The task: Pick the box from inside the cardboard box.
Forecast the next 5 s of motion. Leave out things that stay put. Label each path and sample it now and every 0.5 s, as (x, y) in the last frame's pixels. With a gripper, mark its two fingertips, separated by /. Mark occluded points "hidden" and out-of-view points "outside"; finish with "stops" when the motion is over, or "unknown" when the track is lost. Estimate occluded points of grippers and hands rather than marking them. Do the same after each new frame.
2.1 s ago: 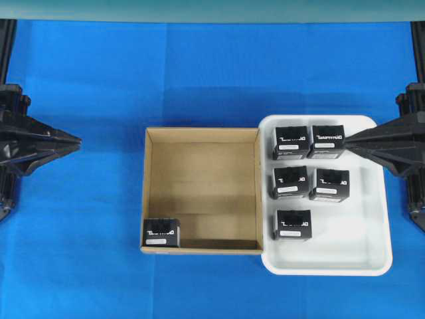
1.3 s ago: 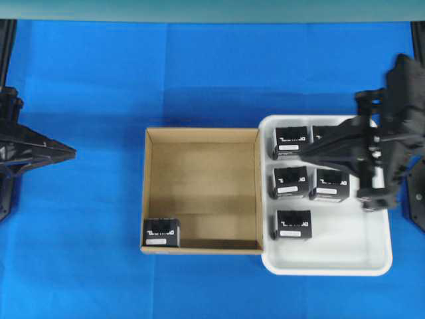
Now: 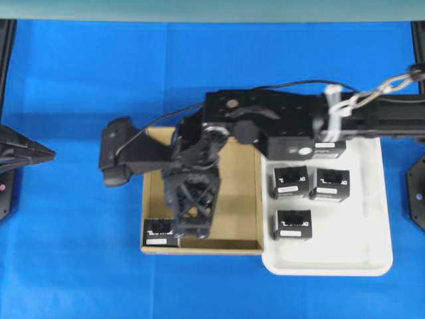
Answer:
small black box with white label: (161, 233) (161, 233) (161, 233) (161, 233) (161, 233) (162, 229) (163, 207) (163, 183) (163, 177) stops
robot's left gripper: (40, 145)/(40, 145) (40, 148)/(40, 148) (38, 148)/(38, 148) (37, 147)/(37, 147) (37, 148)/(37, 148) (37, 148)/(37, 148) (37, 148)/(37, 148) (38, 148)/(38, 148) (36, 147)/(36, 147) (36, 147)/(36, 147) (34, 152)/(34, 152)
robot's right gripper: (175, 213)/(175, 212) (155, 216)/(155, 215) (157, 234)/(156, 200) (152, 239)/(155, 197) (156, 251)/(159, 210) (157, 241)/(161, 201) (156, 214)/(162, 175) (153, 187)/(161, 149) (154, 187)/(161, 149) (159, 175)/(162, 130) (164, 161)/(163, 109)

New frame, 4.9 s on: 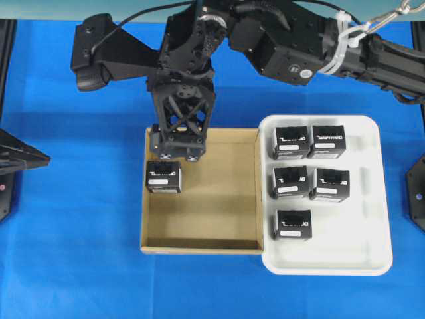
small black box with white label: (163, 177) (163, 177) (163, 177) (163, 177) (163, 177) (163, 177) (167, 173) (203, 128) (256, 125) (306, 161) (347, 204)
robot's right gripper: (164, 163)/(162, 112) (171, 166)/(169, 116) (169, 186)/(168, 142) (163, 193)/(163, 151) (160, 199)/(161, 159) (161, 194)/(162, 166) (162, 189)/(162, 163) (199, 150)/(197, 116) (246, 150)/(245, 111) (332, 190)/(334, 155) (351, 222)/(350, 190)

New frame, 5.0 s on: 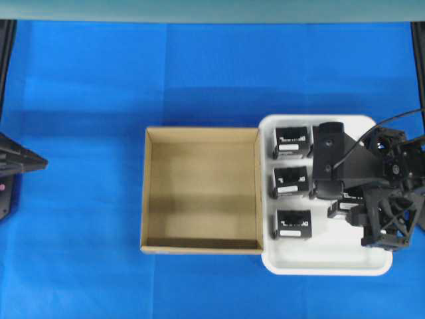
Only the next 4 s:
small black box with white label: (347, 204) (339, 220) (335, 223) (334, 224) (334, 225) stops
robot's right gripper: (351, 222)/(350, 190) (341, 237)/(339, 208) (334, 241)/(333, 214) (329, 242)/(328, 216) (330, 243)/(329, 217) (330, 252)/(329, 209) (351, 238)/(348, 191) (380, 226)/(372, 177) (389, 213)/(383, 163)

